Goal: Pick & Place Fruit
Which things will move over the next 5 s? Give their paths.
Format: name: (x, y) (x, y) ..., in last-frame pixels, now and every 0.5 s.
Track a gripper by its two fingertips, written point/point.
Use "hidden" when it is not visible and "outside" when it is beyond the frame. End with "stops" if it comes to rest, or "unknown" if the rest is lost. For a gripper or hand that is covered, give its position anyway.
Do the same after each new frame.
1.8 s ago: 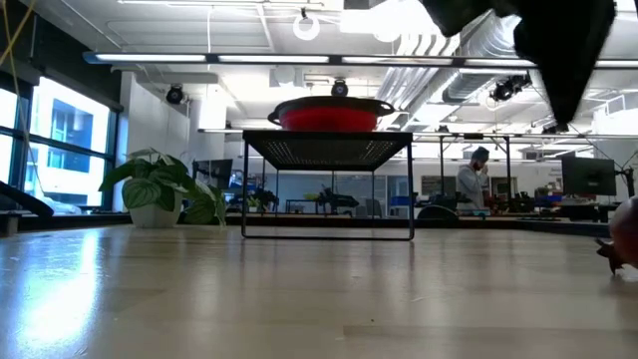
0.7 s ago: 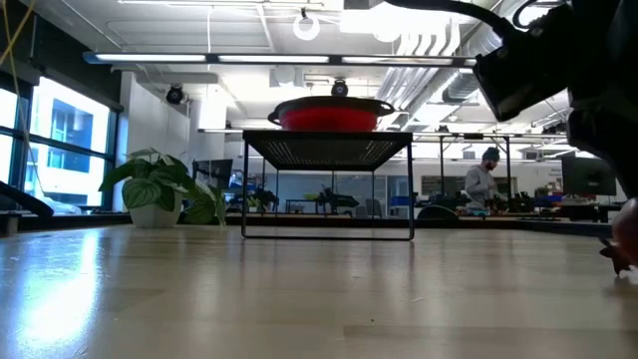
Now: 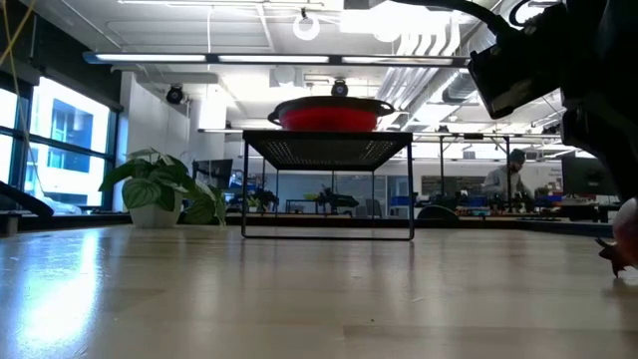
dark red pomegranate: (636, 236) (630, 176) hidden hidden (343, 24) (344, 47) (346, 86) hidden hidden hidden hidden
robot's left gripper: outside outside outside outside outside outside (187, 16)/(187, 16) (189, 23)/(189, 23) stops
robot's right gripper: outside outside outside/(469, 31) outside outside (329, 59)/(343, 71) (334, 89)/(347, 95) (337, 101)/(350, 105) (334, 93)/(352, 99) (351, 13)/(362, 27) (370, 17)/(371, 19)

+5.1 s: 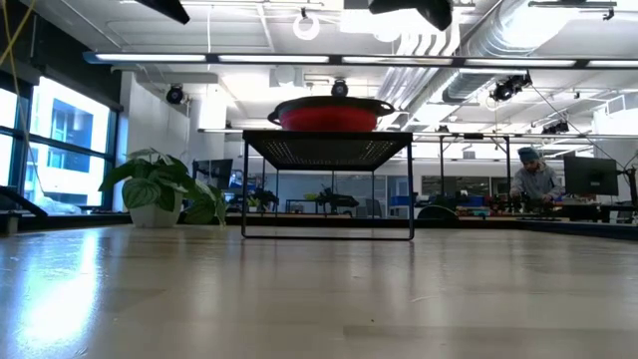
robot's left gripper: (188, 25)/(188, 25) outside (244, 4)/(244, 4) outside outside (132, 1)/(132, 1) (158, 66)/(158, 66) (153, 71)/(153, 71) (153, 74)/(153, 74) (150, 87)/(150, 87) (150, 88)/(150, 88)
robot's right gripper: (370, 13)/(370, 13) outside (372, 0)/(372, 1) (373, 5)/(373, 5) (371, 2)/(371, 2) (371, 2)/(371, 3) (369, 5)/(369, 5) (367, 15)/(367, 15) (367, 15)/(367, 15) (370, 14)/(370, 14) outside

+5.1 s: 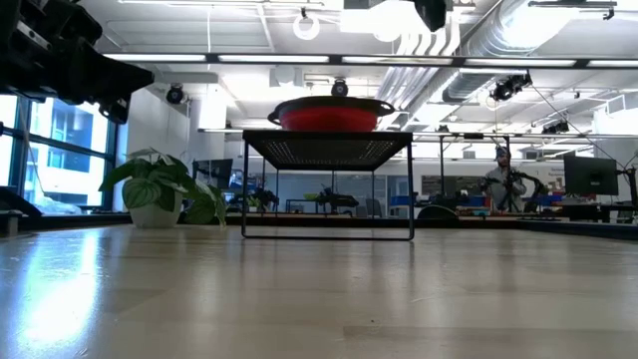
robot's right gripper: outside outside outside outside (524, 6)/(523, 7) (511, 50)/(510, 51) (516, 78)/(516, 79) (508, 90)/(508, 90) stops

